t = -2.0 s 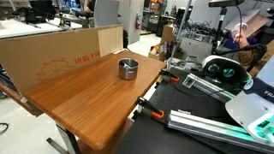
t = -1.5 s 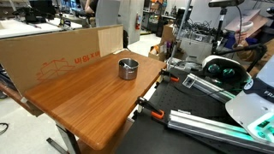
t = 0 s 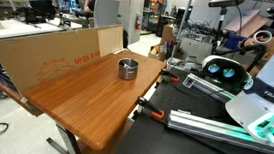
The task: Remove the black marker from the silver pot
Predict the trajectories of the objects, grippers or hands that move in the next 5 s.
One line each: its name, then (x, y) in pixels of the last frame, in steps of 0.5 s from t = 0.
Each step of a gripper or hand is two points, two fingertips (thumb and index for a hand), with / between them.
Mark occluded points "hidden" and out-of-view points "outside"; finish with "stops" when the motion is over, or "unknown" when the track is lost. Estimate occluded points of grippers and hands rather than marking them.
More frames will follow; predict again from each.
operator's hand: (257, 40)/(253, 41) (251, 46)/(247, 47) (245, 51)/(241, 53) (241, 56)/(237, 58) outside (258, 14)/(253, 14) (253, 19)/(248, 20) (245, 27)/(239, 29) (243, 31)/(237, 33) (238, 34)/(232, 35) (236, 36)/(231, 36)
gripper: outside outside outside (141, 3)/outside (150, 24)/(132, 16) (149, 25)/(132, 17) (151, 29)/(133, 21) (150, 42)/(133, 35) (146, 54)/(130, 49) (141, 57)/(126, 50) (136, 63)/(123, 57)

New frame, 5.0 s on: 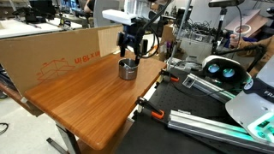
black and white marker: (127, 68) (127, 68) (127, 68) (126, 67) (120, 62) (109, 53) (106, 63) (104, 72) (104, 79) (106, 84) (105, 83)
operator's hand: (236, 36)/(231, 36) (236, 36)/(231, 37) (236, 36)/(231, 36) (241, 30)/(236, 31) (247, 22)/(241, 22) (253, 11)/(247, 11) (247, 19)/(242, 20) (241, 28)/(236, 29) (238, 33)/(233, 34) (237, 36)/(232, 37) (238, 33)/(233, 34)
gripper: (136, 63)/(123, 57) (131, 67)/(118, 60) (123, 67)/(116, 63) (120, 66)/(117, 64) (116, 62)/(112, 60) (101, 49)/(97, 46) (92, 51)/(89, 49) (95, 71)/(91, 69) (96, 84)/(93, 81) (98, 91)/(94, 88) (100, 90)/(89, 84)

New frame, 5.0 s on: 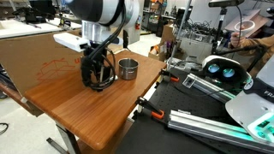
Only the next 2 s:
operator's hand: (238, 33)/(233, 34) (242, 27)/(237, 27) (256, 9)/(251, 9) (255, 11)/(250, 11) outside
gripper: (100, 90)/(89, 84) (96, 87)/(83, 78) (88, 75)/(74, 66) (80, 45)/(66, 34) (84, 45)/(69, 34)

